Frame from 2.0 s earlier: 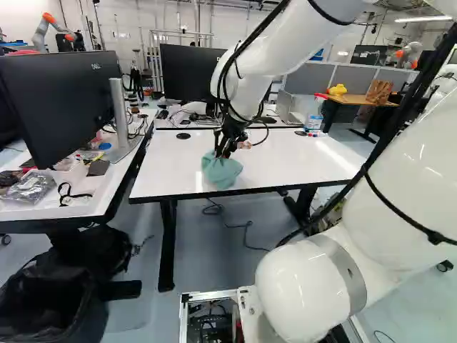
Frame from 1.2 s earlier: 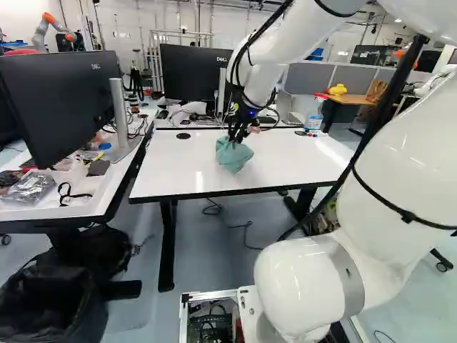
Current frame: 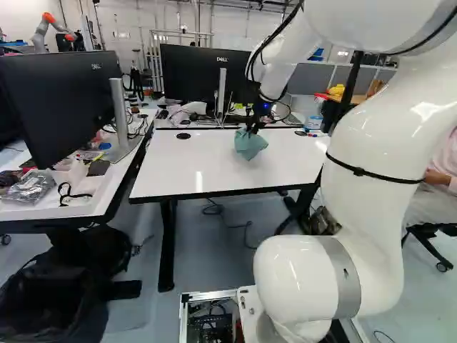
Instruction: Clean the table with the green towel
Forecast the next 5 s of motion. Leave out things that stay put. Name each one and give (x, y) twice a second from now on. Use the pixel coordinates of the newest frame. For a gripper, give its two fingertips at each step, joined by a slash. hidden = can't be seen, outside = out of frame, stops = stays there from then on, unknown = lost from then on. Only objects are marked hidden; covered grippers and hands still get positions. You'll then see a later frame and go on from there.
green towel: (250, 144) (255, 140) (259, 136) (264, 133) (268, 130) (275, 129) (276, 130) (274, 134) (273, 138) stops
robot's right gripper: (248, 135)/(250, 136) (253, 131)/(256, 132) (258, 128)/(260, 129) (262, 125)/(265, 126) (267, 123)/(270, 124) (273, 121)/(276, 122) (273, 120)/(281, 123) (267, 115)/(288, 123) (262, 116)/(284, 124) (258, 119)/(281, 127) (255, 122)/(279, 130)

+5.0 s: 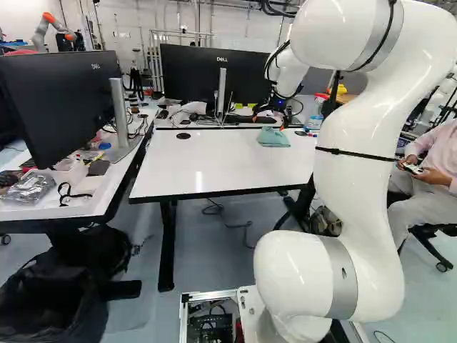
robot's right gripper: (255, 122)/(279, 130) (250, 125)/(275, 133) (243, 128)/(269, 136) (236, 130)/(263, 138) (236, 131)/(263, 138) (237, 133)/(264, 140) (238, 137)/(265, 143) (238, 142)/(266, 146) (238, 147)/(266, 149) (236, 151)/(266, 152) (235, 154)/(266, 155)

